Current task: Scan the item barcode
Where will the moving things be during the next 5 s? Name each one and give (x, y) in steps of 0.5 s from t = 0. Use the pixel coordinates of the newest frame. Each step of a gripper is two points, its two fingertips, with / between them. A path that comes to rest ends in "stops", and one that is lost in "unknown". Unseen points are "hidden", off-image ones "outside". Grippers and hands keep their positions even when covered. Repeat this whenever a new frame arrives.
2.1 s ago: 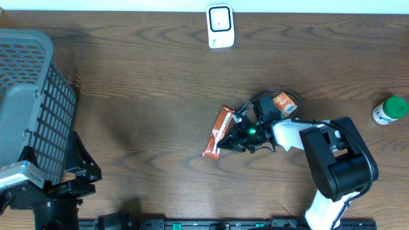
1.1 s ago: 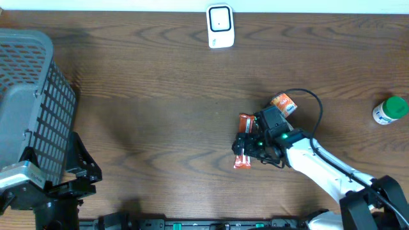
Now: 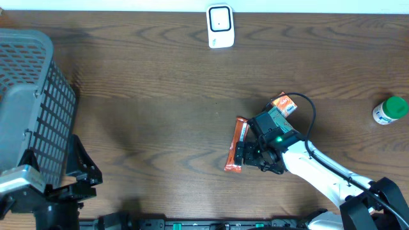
red snack bar: (237, 144) (236, 144) (236, 143) (237, 141) (239, 140) (237, 134) (250, 59) (255, 20) (247, 23) (249, 24) (259, 17)
robot's left gripper: (33, 150)/(73, 136) (32, 154)/(73, 140) (32, 154)/(73, 140) (33, 155)/(73, 141) (36, 158)/(75, 143) (60, 180)/(95, 165) stops
robot's right gripper: (235, 158)/(263, 164) (227, 148)/(243, 151) (228, 158)/(241, 161) (233, 157)/(233, 157) (237, 154)/(237, 154) (235, 150)/(235, 150) (249, 76)/(249, 76) (261, 25)/(261, 25) (255, 29)/(255, 29) (250, 34)/(250, 34) (250, 17)/(250, 17)

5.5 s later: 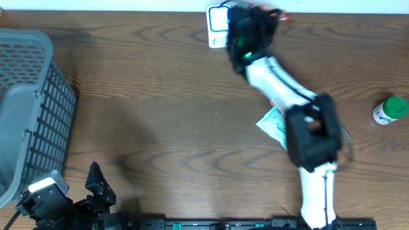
red snack bar: (268, 11) (363, 48) (396, 86) hidden (400, 96) stops
small orange packet: (284, 104) (284, 104) (284, 104) (284, 104) (284, 104) (284, 105) (285, 106) (284, 107) (276, 105) (263, 106) (256, 101)
robot's right gripper: (288, 10)/(288, 10) (385, 65)/(385, 65) (399, 87)/outside (333, 52)/(369, 57) (268, 87)/(294, 102) (271, 99)/(290, 122) (277, 95)/(295, 117) (280, 102)/(291, 113) (269, 93)/(282, 104) (255, 103)/(266, 114) (248, 98)/(258, 109)

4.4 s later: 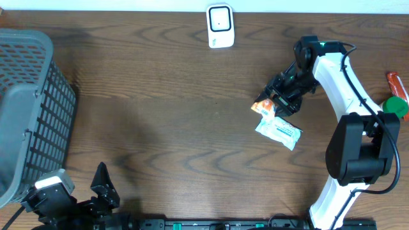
small orange packet: (265, 106) (258, 105) (249, 87) (219, 31) (227, 8) (229, 15) hidden hidden hidden (367, 98) (367, 97)
robot's right gripper: (256, 103)/(268, 114) (249, 99)/(258, 110) (239, 80)/(247, 86) (213, 25)/(225, 25) (222, 5)/(237, 6) (218, 7)/(232, 8) (273, 6)/(288, 8) (352, 73)/(363, 78) (352, 79)/(379, 96) (285, 89)/(316, 94) (229, 110)/(261, 102)

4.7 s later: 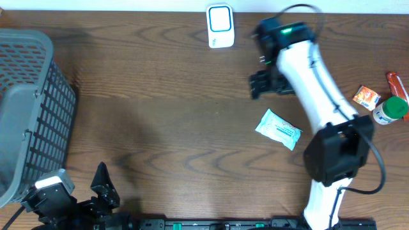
light teal wipes pack: (279, 129) (279, 129) (276, 129) (269, 128) (256, 126) (259, 132) (258, 132) (258, 132) (254, 130) (246, 126) hidden
robot's right gripper: (259, 98)/(291, 94) (246, 110)/(277, 106) (274, 127)/(301, 131) (269, 129)/(282, 135) (265, 125)/(271, 128) (271, 132)/(271, 132) (266, 114)/(287, 113) (259, 136)/(283, 143) (251, 130)/(267, 138) (254, 134)/(254, 134) (284, 103)/(284, 103)

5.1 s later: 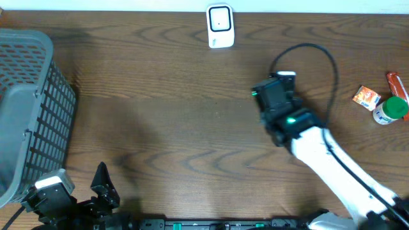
light teal wipes pack: hidden (254, 128) (253, 128) (252, 128) (253, 125) (251, 125) (251, 126) (251, 126) (249, 126) (242, 126) (236, 119)
robot's right gripper: (281, 101)/(281, 101) (233, 130)/(239, 128) (233, 114)/(245, 113) (265, 139)/(267, 139) (266, 109)/(268, 110) (230, 110)/(239, 110) (260, 103)/(281, 110) (271, 115)/(289, 123) (252, 115)/(260, 122) (249, 133)/(249, 133) (253, 119)/(253, 119)

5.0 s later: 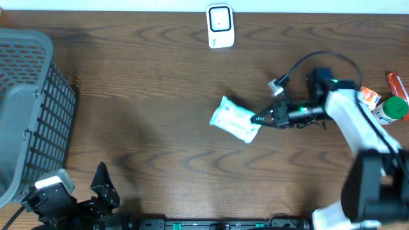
light teal wipes pack: (236, 119) (235, 114) (221, 64) hidden hidden (225, 22) (229, 33) (247, 53) (261, 59) stops
robot's right gripper: (253, 119)/(253, 119) (254, 114)/(254, 114) (236, 61)/(236, 61) (240, 17)/(240, 17) (230, 19)/(230, 19) (219, 39)/(219, 39) (212, 40)/(212, 40) (256, 58)/(256, 58) (322, 77)/(335, 79) (255, 64)/(281, 68) (250, 58)/(276, 61)

